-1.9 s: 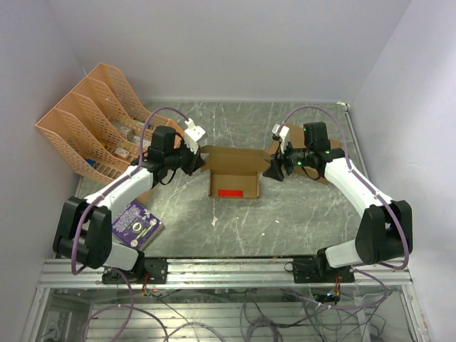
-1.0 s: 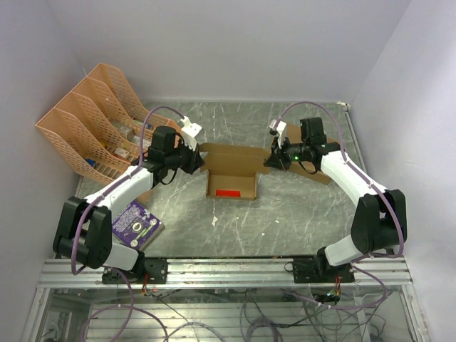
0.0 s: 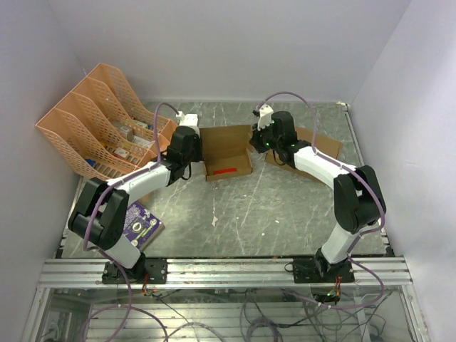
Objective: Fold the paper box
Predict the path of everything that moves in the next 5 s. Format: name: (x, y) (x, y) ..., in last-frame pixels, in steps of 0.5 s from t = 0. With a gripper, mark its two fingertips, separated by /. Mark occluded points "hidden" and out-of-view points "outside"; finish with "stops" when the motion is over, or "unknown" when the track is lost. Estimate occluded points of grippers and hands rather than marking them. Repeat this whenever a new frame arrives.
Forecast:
brown paper box with flaps: (227, 152) (227, 155) (227, 159) (226, 161) (226, 164) (225, 165) (225, 167) (227, 170) (229, 174) (229, 177) (229, 178)
robot's left gripper: (202, 149)/(202, 149) (203, 149)/(203, 149) (203, 153)/(203, 153) (203, 155)/(203, 155) (203, 157)/(203, 157) (201, 160)/(201, 160) (201, 161)/(201, 161) (203, 164)/(203, 164) (204, 168)/(204, 168) (204, 172)/(204, 172) (202, 175)/(204, 175)
robot's right gripper: (250, 142)/(251, 141) (248, 145)/(249, 145) (248, 151)/(249, 150) (247, 154)/(248, 154) (247, 157)/(248, 157) (246, 157)/(247, 157) (246, 159)/(247, 158) (248, 162)/(250, 162) (249, 166)/(250, 166) (249, 171)/(251, 171) (249, 172)/(253, 171)

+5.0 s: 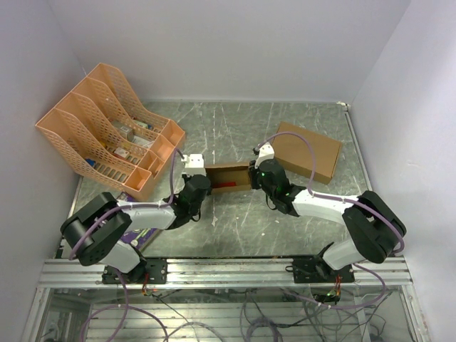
robot's left gripper: (202, 175)/(204, 175) (199, 177)/(204, 177) (198, 180)/(206, 181) (205, 183)/(213, 187) (202, 141)/(214, 143) (213, 153)/(215, 153) (210, 165)/(211, 165) (209, 184)/(209, 184) (209, 185)/(210, 185) (210, 183)/(211, 183) (202, 177)/(206, 177)
robot's right gripper: (249, 172)/(252, 171) (248, 175)/(254, 173) (248, 178)/(257, 174) (251, 186)/(264, 179) (256, 193)/(261, 182) (236, 154)/(236, 153) (237, 167)/(238, 166) (240, 177)/(240, 176) (241, 183)/(241, 183) (246, 180)/(246, 180) (252, 171)/(256, 164)

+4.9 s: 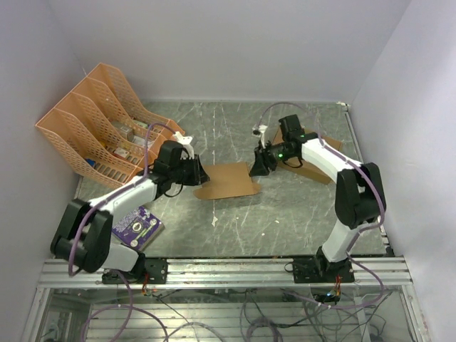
brown paper box with flaps: (227, 181) (227, 181) (228, 181) (232, 182) (233, 181) (234, 180) (233, 174) (219, 161) (194, 158) (193, 170) (205, 178)
robot's left gripper: (206, 178)/(209, 179) (189, 179)/(203, 176) (189, 181)/(202, 177) (194, 186)/(205, 179) (201, 189)/(211, 181) (210, 188)/(218, 180) (211, 184)/(216, 178) (197, 153)/(207, 149) (170, 139)/(185, 142) (193, 151)/(205, 160) (211, 163)/(222, 175)
robot's right gripper: (249, 175)/(252, 170) (249, 177)/(254, 173) (250, 177)/(252, 176) (253, 175)/(255, 175) (255, 175)/(256, 175) (255, 175)/(256, 175) (254, 175)/(258, 175) (267, 157)/(273, 153) (269, 158)/(275, 153) (271, 158)/(276, 154) (273, 158)/(278, 154)

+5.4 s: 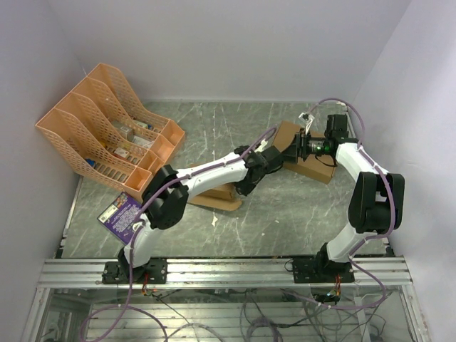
robot's left gripper: (221, 173)/(237, 188) (236, 174)/(246, 179) (214, 178)/(216, 178) (207, 180)/(209, 180) (195, 164)/(203, 162) (181, 172)/(193, 168) (185, 183)/(193, 181) (193, 190)/(202, 187) (192, 188)/(203, 186) (200, 150)/(214, 152) (203, 161)/(216, 165)
robot's right gripper: (275, 158)/(280, 154) (275, 160)/(279, 157) (243, 179)/(243, 178) (230, 194)/(231, 194) (232, 187)/(232, 185) (244, 181)/(244, 180) (236, 174)/(237, 174) (231, 160)/(233, 159) (254, 154)/(260, 148) (252, 176)/(257, 172) (249, 177)/(254, 175)

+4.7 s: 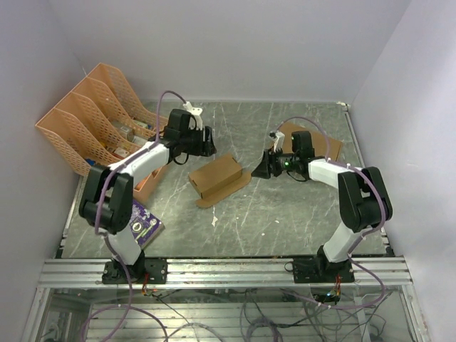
robot's left gripper: (203, 150)/(216, 152) (202, 163)/(215, 167) (202, 163)/(215, 168) (202, 162)/(215, 166) (206, 159)/(218, 165) (181, 151)/(198, 152) (182, 176)/(196, 171) (196, 160)/(204, 158) (211, 137)/(219, 139) (201, 149)/(201, 149) (211, 184)/(211, 184)
robot's right gripper: (252, 174)/(257, 171) (247, 178)/(253, 176) (246, 176)/(250, 175) (246, 178)/(247, 177) (235, 186)/(237, 185) (235, 156)/(241, 144) (231, 164)/(238, 160) (239, 184)/(243, 181) (259, 164)/(263, 157) (242, 161)/(247, 155) (241, 171)/(245, 168)

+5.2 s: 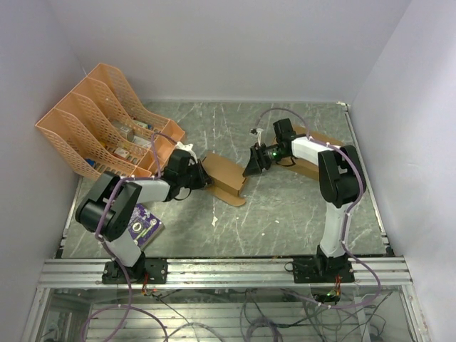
robot's left gripper: (213, 181)/(213, 181) (210, 181)/(211, 181) (220, 205)/(229, 218) (229, 207)/(237, 221) (224, 197)/(231, 208) (228, 199)/(234, 208) (229, 200)/(232, 205) (228, 200)/(230, 202) (224, 193)/(227, 198) (226, 190)/(228, 192) (230, 191)/(230, 191)
robot's right gripper: (243, 175)/(246, 172) (252, 170)/(257, 165) (255, 187)/(249, 162) (254, 192)/(247, 170) (248, 193)/(242, 173) (247, 195)/(242, 178) stops

